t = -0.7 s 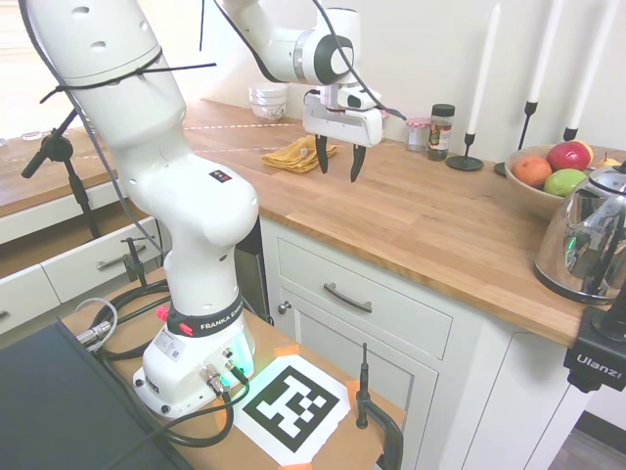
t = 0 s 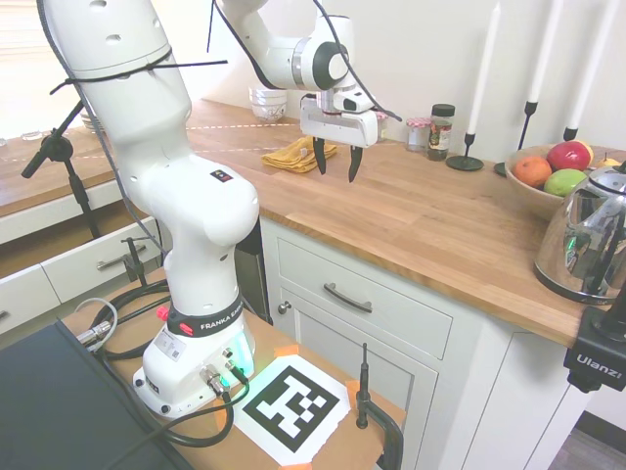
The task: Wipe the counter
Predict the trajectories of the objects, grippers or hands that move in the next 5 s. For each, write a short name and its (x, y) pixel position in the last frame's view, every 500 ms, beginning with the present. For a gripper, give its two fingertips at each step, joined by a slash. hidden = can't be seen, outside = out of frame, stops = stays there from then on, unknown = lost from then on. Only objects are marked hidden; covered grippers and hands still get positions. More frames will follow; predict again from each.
yellow folded cloth: (300, 154) (300, 154) (300, 154) (300, 154) (300, 154) (300, 154) (301, 155) (303, 155) (305, 156) (312, 158) (340, 168)
gripper: (351, 177)/(325, 170) (333, 148)/(309, 143) (317, 138)/(295, 135) (314, 132)/(294, 129) (314, 144)/(296, 141) (315, 150)/(297, 146) (314, 150)/(296, 147) (311, 150)/(300, 148) (311, 150)/(306, 149) (311, 151)/(310, 150) (341, 160)/(340, 160)

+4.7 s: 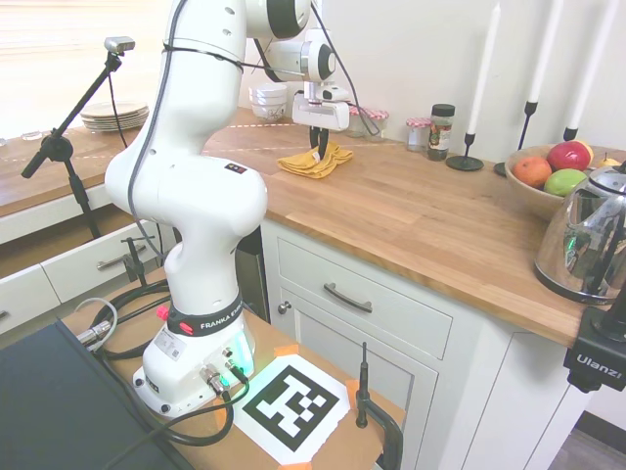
yellow folded cloth: (316, 160) (356, 173) (396, 187) (431, 200) (447, 208) (442, 208) (409, 196) (370, 183) (338, 172) (314, 162) (306, 158)
gripper: (320, 153)/(318, 153) (357, 165)/(355, 165) (400, 177)/(398, 177) (433, 188)/(431, 187) (453, 201)/(450, 200) (457, 203)/(455, 202) (424, 190)/(422, 189) (373, 176)/(372, 176) (339, 167)/(337, 166) (318, 156)/(317, 156) (309, 152)/(307, 151)

